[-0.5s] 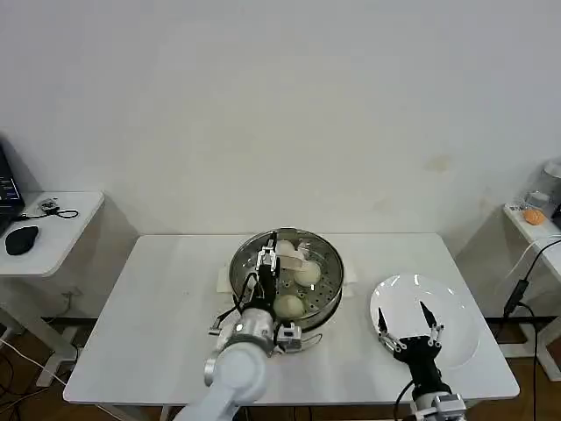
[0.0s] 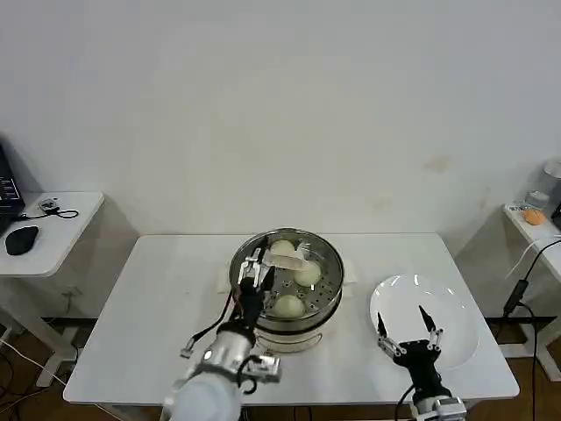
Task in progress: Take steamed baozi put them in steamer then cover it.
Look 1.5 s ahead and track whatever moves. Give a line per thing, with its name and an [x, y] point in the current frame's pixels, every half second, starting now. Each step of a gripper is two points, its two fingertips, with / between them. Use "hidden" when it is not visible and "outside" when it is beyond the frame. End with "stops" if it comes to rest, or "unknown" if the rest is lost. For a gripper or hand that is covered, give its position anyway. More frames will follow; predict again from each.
robot's left gripper: [273, 242]/[280, 266] [207, 255]/[237, 275] [122, 302]/[162, 305] [101, 332]/[142, 329]
robot's right gripper: [383, 308]/[418, 303] [391, 313]/[426, 307] [388, 325]/[421, 317] [376, 328]/[409, 319]

